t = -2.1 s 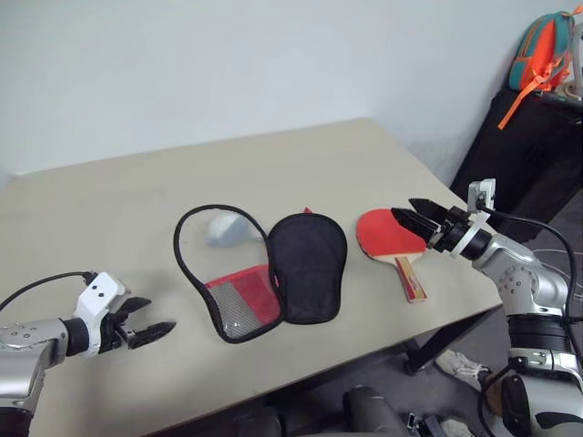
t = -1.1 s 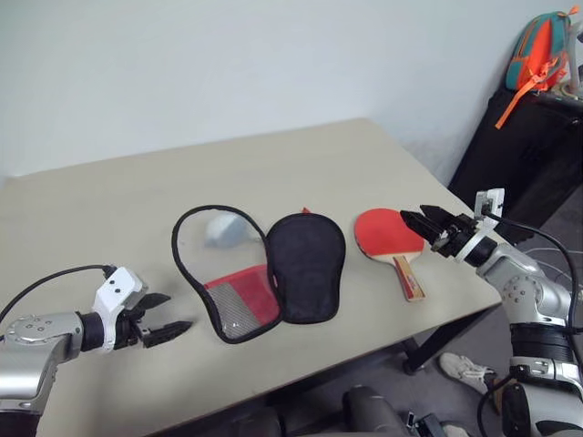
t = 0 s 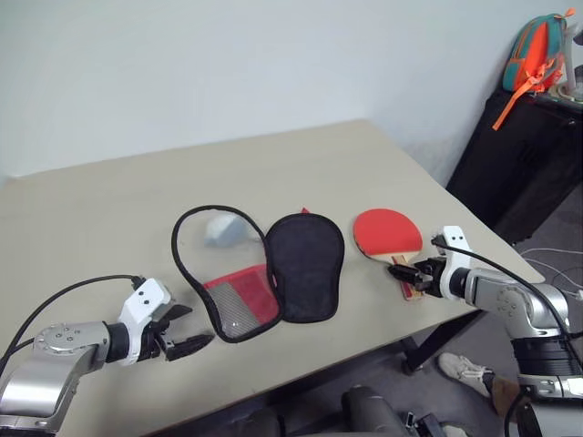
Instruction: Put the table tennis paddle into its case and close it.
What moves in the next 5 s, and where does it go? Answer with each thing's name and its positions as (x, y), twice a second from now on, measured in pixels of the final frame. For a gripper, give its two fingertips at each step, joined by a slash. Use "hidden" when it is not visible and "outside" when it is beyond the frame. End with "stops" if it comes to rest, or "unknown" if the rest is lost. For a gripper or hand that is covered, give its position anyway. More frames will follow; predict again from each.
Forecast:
red table tennis paddle: (391, 247) (391, 247) (388, 223) (363, 210) (335, 221) (330, 228) (324, 236) (318, 243) (318, 250) (315, 255) (312, 257)
red and black paddle case: (261, 272) (261, 272) (261, 272) (263, 272) (265, 271) (265, 270) (266, 268) (266, 266) stops
left gripper: (215, 336)/(193, 310) (217, 329)/(197, 302) (217, 327)/(199, 300) (218, 324)/(201, 296) (220, 320)/(204, 292) (224, 319)/(208, 291) (229, 319)/(213, 290) (233, 319)/(219, 290) (233, 320)/(218, 291) (232, 321)/(217, 291) (239, 317)/(224, 288)
right gripper: (387, 269)/(404, 264) (389, 265)/(396, 261) (387, 239)/(394, 235) (363, 227)/(369, 223) (336, 236)/(342, 231) (332, 243)/(337, 238) (327, 250)/(332, 246) (322, 258)/(327, 253) (319, 263)/(325, 258) (312, 264)/(321, 259) (329, 262)/(338, 256)

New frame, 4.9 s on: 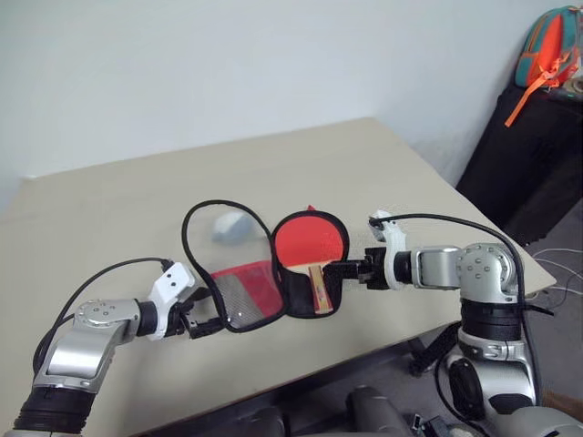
red table tennis paddle: (312, 257) (313, 256) (315, 256) (316, 256) (317, 257) (321, 258) (323, 263) (322, 296) (322, 309) stops
red and black paddle case: (266, 266) (286, 262) (306, 259) (316, 261) (317, 261) (320, 263) (322, 269) (321, 305) (321, 319) stops
blue and white pompom zipper pull: (233, 228) (236, 227) (238, 227) (241, 227) (243, 227) (247, 229) (251, 231) (264, 248) (266, 256) stops
left gripper: (232, 320)/(218, 290) (266, 308)/(251, 279) (300, 296)/(284, 268) (313, 288)/(300, 265) (311, 270)/(304, 262) (317, 272)/(312, 269) (313, 286)/(309, 285) (309, 329)/(304, 327) (316, 348)/(310, 345) (283, 341)/(270, 317) (323, 322)/(312, 296)
right gripper: (322, 269)/(332, 263) (357, 234)/(363, 228) (391, 199)/(395, 193) (411, 187)/(413, 179) (412, 189)/(415, 182) (412, 190)/(415, 184) (410, 193)/(412, 186) (406, 202)/(408, 195) (402, 208)/(405, 201) (402, 203)/(404, 196) (388, 195)/(390, 189)

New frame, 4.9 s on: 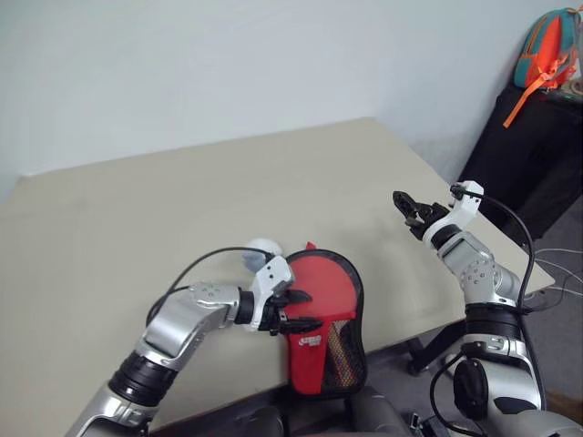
blue and white pompom zipper pull: (262, 258) (262, 258) (262, 258) (257, 261) (259, 255) (315, 223) (375, 241) (402, 282) (407, 320) (408, 357) (409, 394)
right gripper: (394, 198)/(395, 191) (365, 187)/(367, 181) (282, 227)/(289, 221) (253, 258)/(261, 252) (262, 252)/(268, 247) (320, 221)/(324, 216) (382, 239)/(387, 235) (413, 284)/(417, 278) (420, 323)/(424, 315) (423, 360)/(428, 349) (426, 398)/(431, 384)

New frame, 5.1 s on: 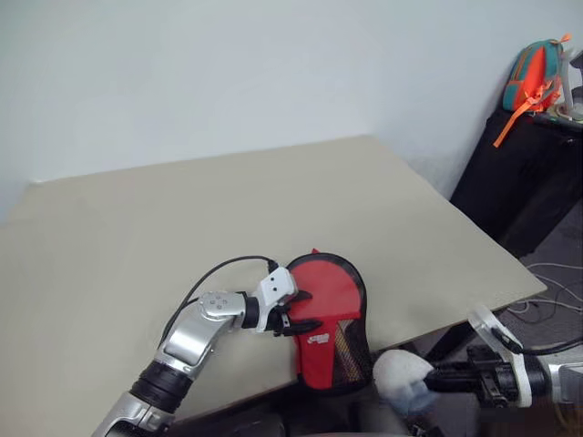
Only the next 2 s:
blue and white pompom zipper pull: (404, 381) (369, 338) (344, 316) (345, 315) (345, 321)
left gripper: (323, 323)/(312, 296) (323, 324)/(312, 296) (321, 323)/(310, 296) (316, 312)/(305, 289) (261, 271)/(243, 255)
right gripper: (423, 381)/(428, 370) (382, 340)/(388, 331) (355, 310)/(362, 303) (360, 273)/(369, 268) (396, 234)/(406, 230)

